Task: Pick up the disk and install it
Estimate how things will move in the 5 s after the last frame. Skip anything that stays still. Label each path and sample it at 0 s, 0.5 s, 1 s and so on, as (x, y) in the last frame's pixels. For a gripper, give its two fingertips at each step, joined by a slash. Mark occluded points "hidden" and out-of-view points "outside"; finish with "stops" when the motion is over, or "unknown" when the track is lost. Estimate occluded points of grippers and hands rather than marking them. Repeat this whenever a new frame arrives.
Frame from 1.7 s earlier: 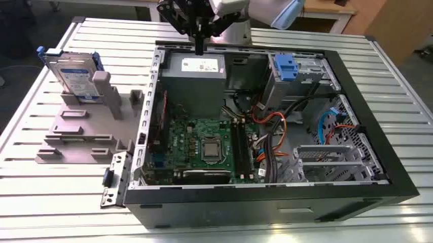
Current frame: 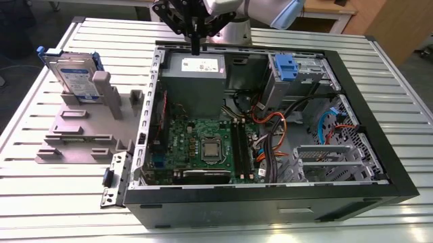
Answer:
gripper: (198, 53)/(197, 53) (195, 52)/(195, 52) (193, 50)/(192, 50) (190, 50)/(189, 50) (188, 50)/(187, 50) (186, 50)/(186, 50) (184, 50)/(184, 50) (183, 50)/(182, 50) (181, 51)/(180, 51) (178, 51)/(178, 51) (175, 50)/(175, 50)

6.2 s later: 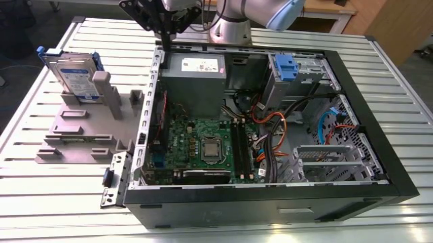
gripper: (170, 49)/(170, 49) (167, 49)/(166, 49) (164, 49)/(163, 49) (161, 48)/(161, 48) (159, 48)/(159, 48) (158, 48)/(157, 48) (155, 48)/(155, 48) (153, 48)/(152, 48) (150, 47)/(150, 47) (149, 47)/(148, 47) (147, 47)/(146, 47)

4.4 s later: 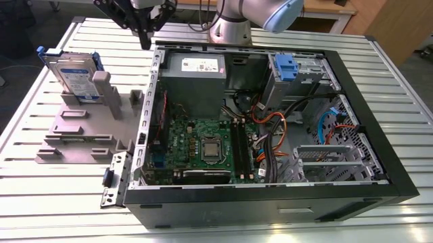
gripper: (149, 47)/(149, 47) (147, 47)/(147, 47) (145, 47)/(145, 47) (144, 47)/(143, 47) (142, 47)/(142, 46) (140, 46)/(139, 46) (135, 45)/(135, 45) (134, 45)/(134, 45) stops

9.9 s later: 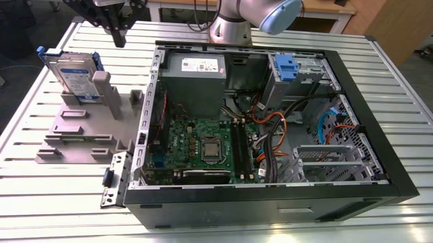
gripper: (123, 45)/(123, 45) (123, 45)/(122, 45) (122, 45)/(122, 45) (121, 45)/(121, 45) (121, 45)/(120, 45) (119, 45)/(118, 45) (116, 45)/(116, 45) (114, 45)/(114, 45) (111, 45)/(111, 45) (109, 45)/(108, 45) (106, 45)/(106, 45)

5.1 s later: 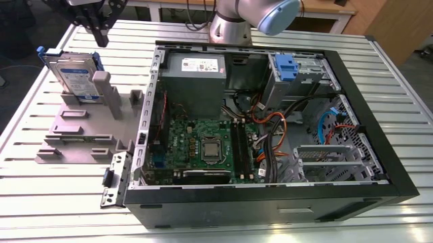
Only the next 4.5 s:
gripper: (106, 45)/(106, 45) (104, 45)/(103, 45) (101, 45)/(101, 44) (99, 44)/(99, 44) (97, 44)/(97, 44) (96, 44)/(95, 44) (94, 44)/(93, 44) (92, 44)/(91, 44) (90, 44)/(89, 44) (87, 44)/(87, 44)

